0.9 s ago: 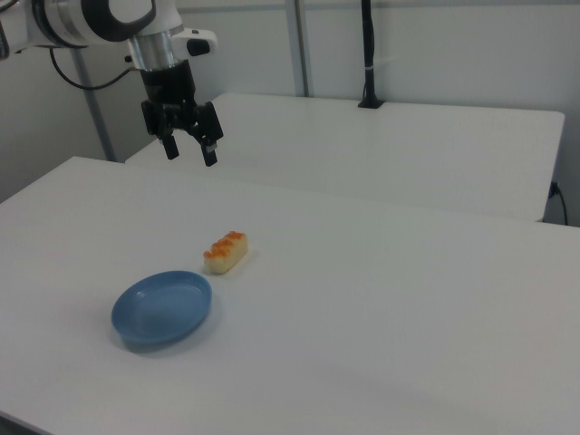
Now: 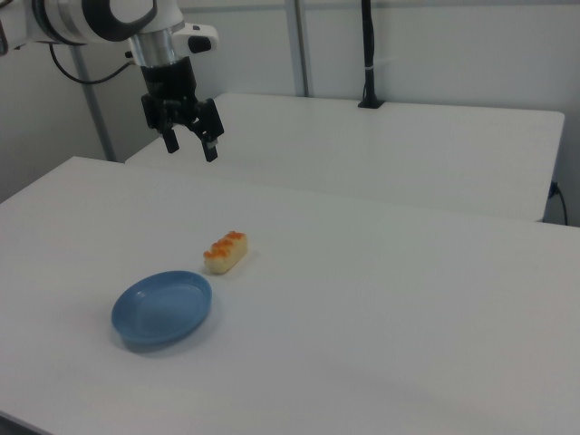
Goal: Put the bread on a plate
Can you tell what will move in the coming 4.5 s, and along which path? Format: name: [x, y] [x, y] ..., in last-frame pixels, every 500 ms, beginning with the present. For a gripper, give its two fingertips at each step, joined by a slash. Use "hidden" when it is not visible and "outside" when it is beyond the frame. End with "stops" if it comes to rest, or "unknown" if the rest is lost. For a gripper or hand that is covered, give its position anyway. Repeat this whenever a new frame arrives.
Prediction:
bread with orange topping: [226, 252] [226, 252] [226, 252] [225, 252] [212, 251] [192, 250] [164, 290] [156, 302] stops
gripper: [214, 160]/[179, 152] [231, 188]/[197, 179] [236, 232]/[205, 223] [246, 252]/[218, 245] [242, 244]/[227, 240] [212, 250]/[195, 245] [179, 291]/[162, 286] [176, 301]/[157, 294] [183, 287]/[152, 276] [174, 210]/[140, 204]

